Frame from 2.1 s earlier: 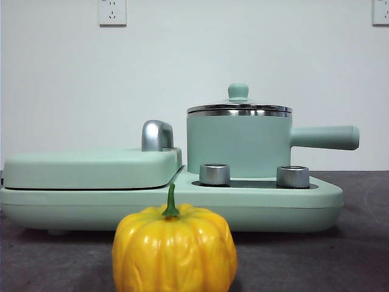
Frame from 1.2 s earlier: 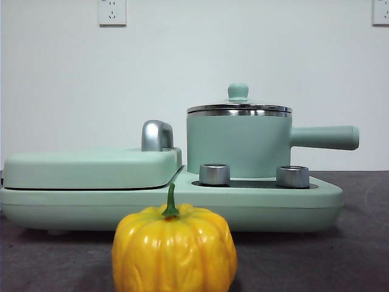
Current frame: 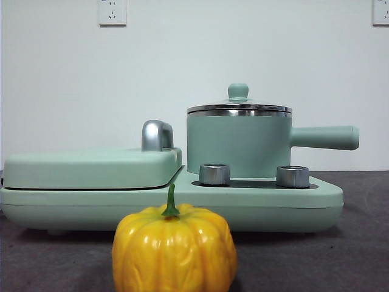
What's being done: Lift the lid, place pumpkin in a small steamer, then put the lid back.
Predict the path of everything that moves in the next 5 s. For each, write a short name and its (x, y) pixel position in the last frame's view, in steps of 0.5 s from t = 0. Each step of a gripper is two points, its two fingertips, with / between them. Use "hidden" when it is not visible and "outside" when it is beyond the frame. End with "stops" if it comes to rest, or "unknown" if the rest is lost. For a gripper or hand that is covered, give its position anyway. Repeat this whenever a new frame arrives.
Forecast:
glass lid with green knob: (239, 102) (239, 102) (239, 102) (239, 102) (239, 102) (239, 102) (239, 102) (239, 102) (239, 102) (238, 100) (209, 48)
left gripper: outside (25, 19)/(27, 15) (42, 30)/(49, 23) (69, 21)/(87, 9) (148, 38)/(167, 29) (199, 46)/(222, 35) (225, 66)/(249, 57) (230, 90)/(255, 83) (230, 96)/(252, 92) (232, 95)/(248, 92) (216, 44)/(232, 40)
right gripper: outside (370, 36)/(373, 40) (362, 44)/(370, 49) (354, 44)/(371, 48) (345, 35)/(364, 38) (343, 31)/(363, 36) (343, 31)/(363, 36) (343, 31)/(363, 36) (343, 31)/(363, 36) (343, 31)/(363, 36) (340, 30)/(360, 36)

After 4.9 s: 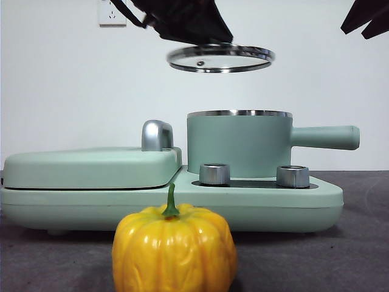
glass lid with green knob: (221, 54) (165, 25) (102, 21) (53, 13) (46, 13) stops
small yellow pumpkin: (174, 251) (174, 251) (174, 251) (174, 251) (174, 251) (175, 251) (183, 247) (237, 186) (318, 90) (321, 15) (277, 19)
right gripper: (343, 31)/(363, 36) (327, 28)/(346, 36) (273, 40)/(287, 52) (212, 90)/(223, 96) (174, 182)/(190, 174) (151, 236)/(173, 221) (165, 281)/(196, 252) (212, 192)/(253, 166) (288, 79)/(336, 63) (307, 4)/(359, 0) outside

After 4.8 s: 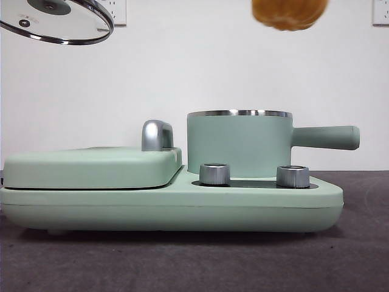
glass lid with green knob: (46, 13) (46, 13) (46, 13) (47, 15) (48, 16) (48, 16) (48, 16) (49, 16) (57, 16) (101, 30) (167, 41)
small yellow pumpkin: (289, 0) (257, 51) (232, 100) hidden hidden hidden hidden hidden hidden hidden hidden
left gripper: outside outside outside outside outside outside outside outside outside (119, 18)/(135, 16) (165, 26)/(180, 23)
right gripper: outside outside (212, 101)/(253, 98) (214, 136)/(249, 133) (211, 151)/(245, 149) (213, 118)/(248, 119) (226, 54)/(262, 60) (261, 12)/(299, 23) (318, 30)/(356, 40) outside outside

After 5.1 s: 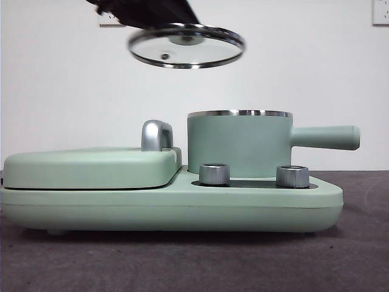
glass lid with green knob: (187, 43) (215, 69) (234, 86) (239, 94) (238, 99) (238, 99) (239, 100) stops
left gripper: (184, 29)/(199, 26) (209, 59)/(225, 54) (227, 77)/(244, 73) (232, 88)/(248, 84) (232, 94)/(248, 90) (232, 94)/(248, 90) (233, 95)/(250, 92) (234, 97)/(251, 94) (229, 99)/(253, 96) (211, 92)/(240, 86) (176, 66)/(203, 52)

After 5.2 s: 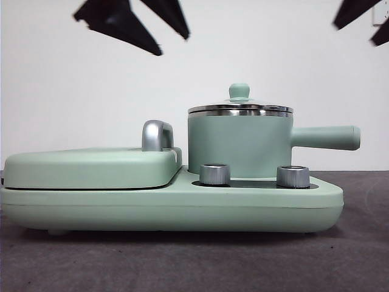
left gripper: (160, 54)/(187, 37) (84, 82)/(113, 63) (44, 76)/(73, 56) (49, 71)/(54, 64) (49, 71)/(53, 64) outside outside outside outside outside outside
right gripper: (336, 27)/(373, 43) (286, 47)/(323, 64) (270, 49)/(305, 68) (282, 53)/(288, 59) (280, 48)/(285, 54) (280, 48)/(285, 54) (280, 48)/(285, 54) (280, 48)/(285, 54) (280, 48)/(285, 54) (368, 35)/(373, 40) outside

